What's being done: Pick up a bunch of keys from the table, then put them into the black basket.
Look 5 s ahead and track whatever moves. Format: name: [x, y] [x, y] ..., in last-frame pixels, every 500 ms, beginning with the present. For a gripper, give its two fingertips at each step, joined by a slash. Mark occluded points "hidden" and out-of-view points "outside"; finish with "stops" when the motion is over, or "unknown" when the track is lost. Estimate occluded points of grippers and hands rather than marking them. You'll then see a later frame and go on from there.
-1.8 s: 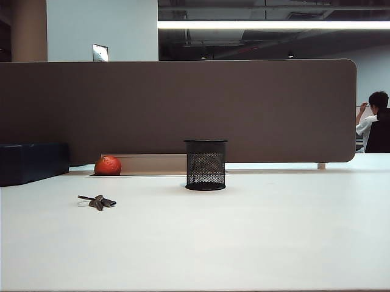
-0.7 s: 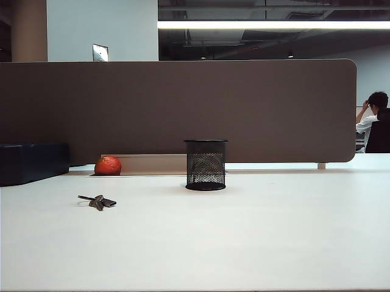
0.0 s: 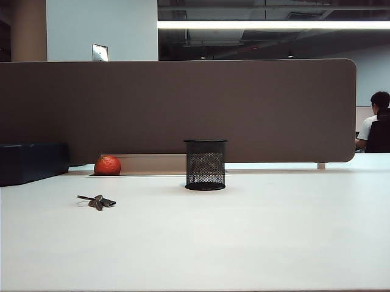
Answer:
robot's left gripper: outside outside outside outside outside outside [34, 106]/[52, 106] [47, 157]/[81, 138] [52, 189]/[92, 153] [62, 200]/[100, 162] [66, 198]/[102, 160]

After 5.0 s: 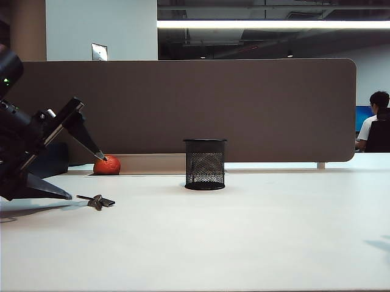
bunch of keys: [97, 203] [97, 203] [97, 203] [96, 202] [92, 201] [103, 173] [111, 122] [122, 73] [144, 53] [170, 67] [189, 91]
robot's left gripper: [66, 197]/[102, 160] [68, 204]/[101, 169] [75, 205]/[100, 177] [79, 201]/[89, 190] [80, 198]/[82, 196] [93, 169]/[95, 167] [98, 109]/[100, 107] [120, 41]/[121, 39] [140, 39]/[142, 37] [167, 49]/[168, 48] [188, 74]/[189, 73]

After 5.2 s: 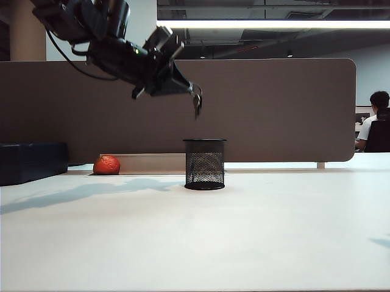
bunch of keys: [197, 101] [210, 127] [209, 130] [203, 181] stops
robot's left gripper: [192, 88]/[193, 87] [205, 116]/[206, 115] [204, 120]/[205, 119] [203, 120]/[206, 118] [204, 120]/[207, 117] [203, 108]/[206, 106] [195, 76]/[196, 75] [157, 4]/[158, 4] outside outside outside

